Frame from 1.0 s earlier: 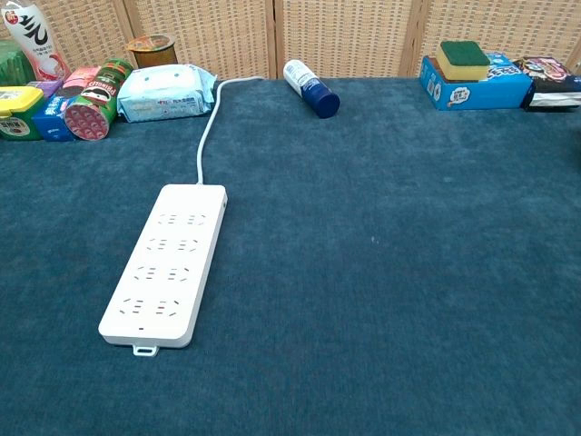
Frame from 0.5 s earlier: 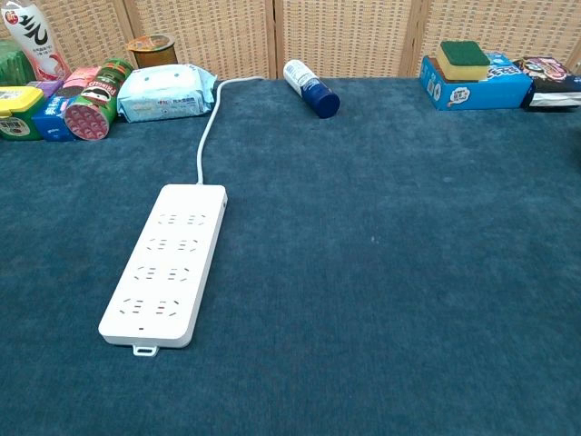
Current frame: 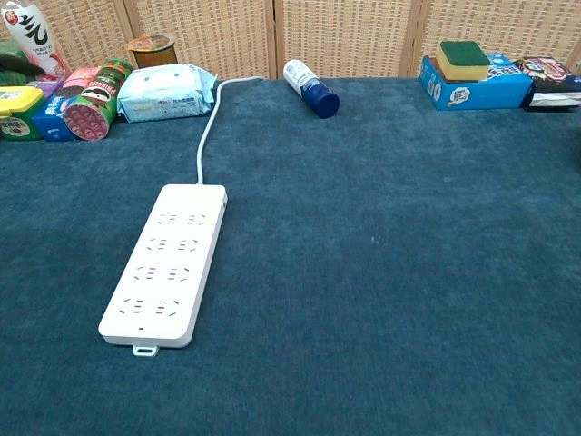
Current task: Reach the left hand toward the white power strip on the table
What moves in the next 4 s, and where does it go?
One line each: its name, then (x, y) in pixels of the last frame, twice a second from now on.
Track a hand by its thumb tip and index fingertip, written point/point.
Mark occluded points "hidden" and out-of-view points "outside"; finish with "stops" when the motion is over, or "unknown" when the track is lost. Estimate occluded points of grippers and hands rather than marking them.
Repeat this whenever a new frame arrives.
left robot hand: (0, 100)/(44, 72) (113, 168)/(148, 151) (139, 197)/(168, 182) (151, 207)/(179, 193) (161, 212)/(189, 198) (160, 214)/(187, 201) (156, 215)/(184, 202) (149, 195)/(175, 175) (135, 165)/(159, 136)

